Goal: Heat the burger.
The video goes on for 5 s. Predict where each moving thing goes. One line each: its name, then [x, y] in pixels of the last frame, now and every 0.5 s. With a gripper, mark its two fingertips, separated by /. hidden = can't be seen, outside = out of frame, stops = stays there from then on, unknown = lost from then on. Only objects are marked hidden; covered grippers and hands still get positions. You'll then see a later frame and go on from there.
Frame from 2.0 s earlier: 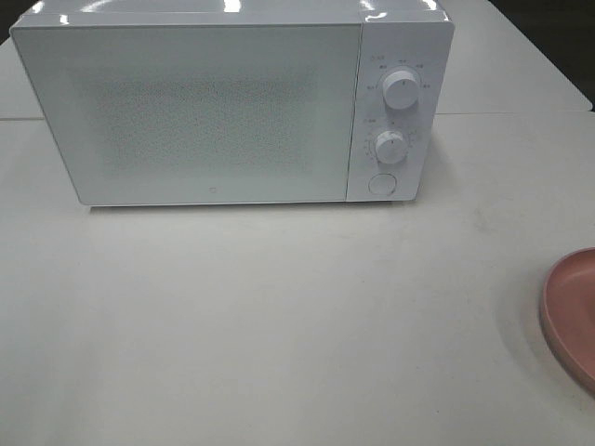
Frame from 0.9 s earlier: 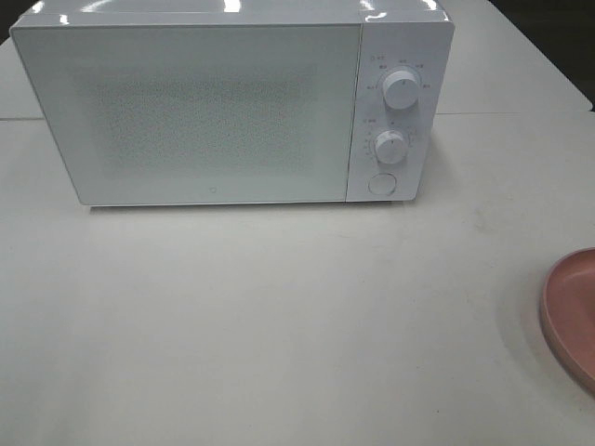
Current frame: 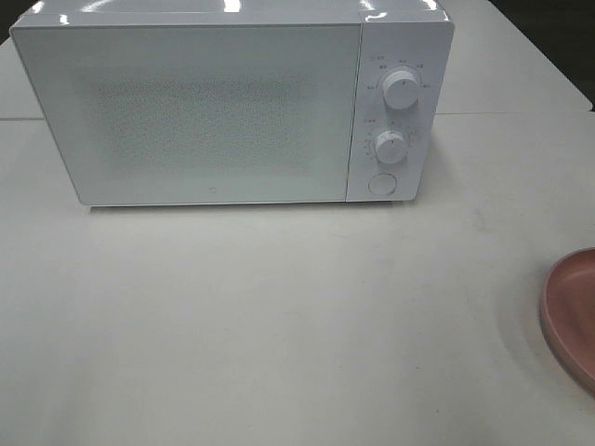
black robot gripper: outside [550, 141]/[556, 136] [461, 164]/[467, 158] [395, 191]/[401, 186] [401, 212]/[406, 208] [411, 214]/[415, 210] [423, 213]/[425, 207] [425, 212]/[426, 206] [404, 215]/[404, 209] [392, 209]/[392, 202] [386, 206]/[386, 199]

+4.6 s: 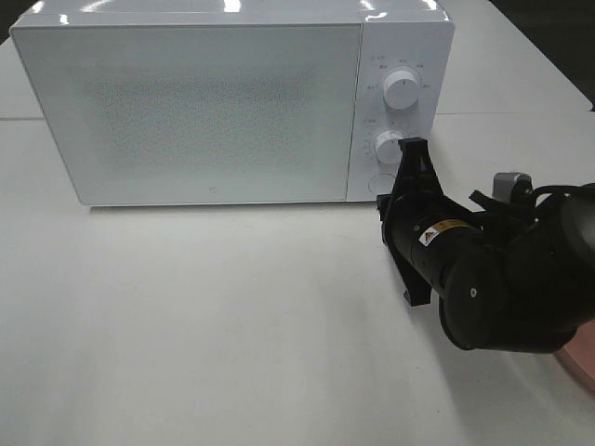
white microwave door: [193, 114] [193, 114] [193, 114] [193, 114] [193, 114] [193, 114] [193, 117] [186, 141] [142, 191] [94, 217] [74, 229]
black robot gripper: [390, 207]/[390, 201] [385, 205]/[385, 199] [381, 203]/[381, 197] [382, 196]/[382, 190] [383, 188]/[383, 183] stops

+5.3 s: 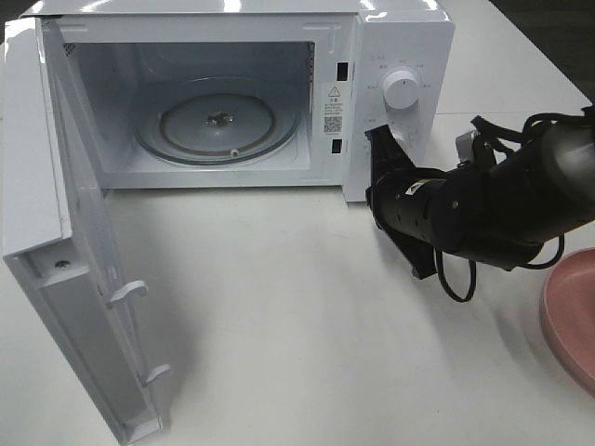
black robot gripper: [380, 195]/[380, 190] [368, 210]/[371, 204] [367, 263]/[373, 258] [412, 281]/[421, 276] [472, 287]/[490, 279] [495, 297]/[533, 279] [527, 303]/[572, 281] [545, 310]/[593, 286] [542, 319]/[593, 297] [532, 334]/[593, 313] [515, 348]/[592, 329]

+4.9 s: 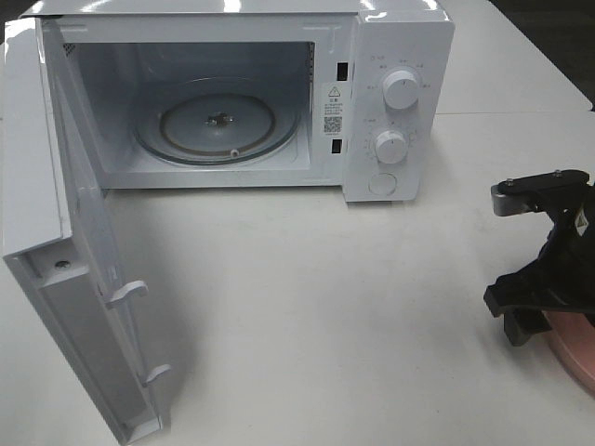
pink plate: [593, 327] [593, 327] [593, 327] [593, 327] [593, 324] [593, 317] [593, 306] [593, 294] [593, 284] [593, 285] [576, 286]
black robot gripper: [516, 344]/[593, 324] [511, 366]/[589, 347] [534, 359]/[577, 345] [554, 353]/[568, 343] [561, 354]/[574, 343] [569, 352]/[582, 340] [574, 346]/[584, 334] [584, 334]/[590, 322] [588, 326]/[592, 314] [571, 333]/[576, 321] [549, 335]/[555, 321]

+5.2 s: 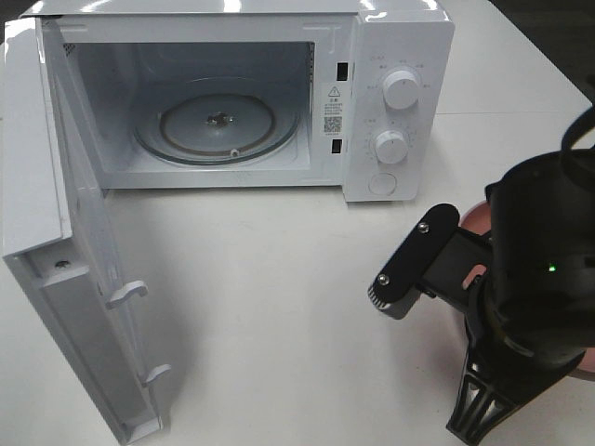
pink plate: [563, 286] [502, 275] [459, 270] [410, 258] [349, 260] [320, 258] [314, 236] [302, 221] [291, 220] [277, 210] [262, 187]
burger: hidden [507, 212] [447, 208] [390, 202] [319, 205] [289, 204] [284, 187] [272, 175] [262, 175] [252, 165] [239, 142]
black robot gripper: [539, 334]/[545, 319] [507, 323]/[510, 303] [470, 309]/[474, 287] [430, 293]/[432, 269] [379, 264]/[379, 234] [359, 258]/[359, 230] [355, 230]/[356, 201] [344, 203]/[343, 173] [337, 188]/[336, 161] [327, 175]/[327, 149] [314, 158]/[313, 132]

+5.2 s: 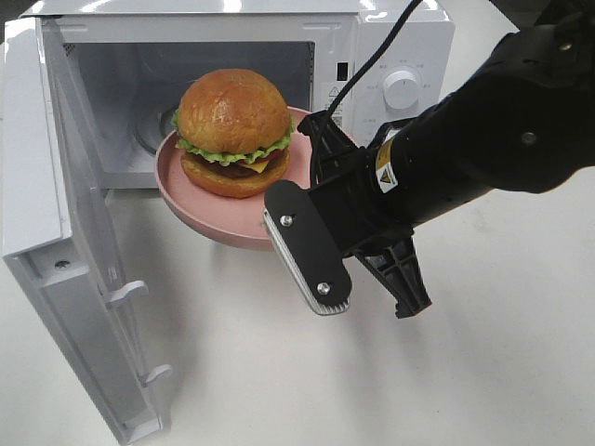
pink plate: [256, 178] [234, 170] [222, 158] [207, 149] [198, 138] [190, 128] [184, 115] [178, 102] [195, 107] [200, 111] [202, 118]
burger: [233, 133] [213, 128] [204, 116] [192, 108] [185, 99] [178, 90] [172, 80] [165, 71] [183, 80] [190, 86] [191, 89]
black robot gripper: [309, 151]/[308, 125] [282, 141]/[280, 118] [265, 129]/[263, 107] [249, 121]/[247, 98] [234, 111]/[232, 90] [219, 102]/[218, 82] [212, 97]/[211, 78] [205, 91]/[204, 74] [219, 96]/[218, 79] [224, 100]/[223, 83] [226, 106]/[225, 85]

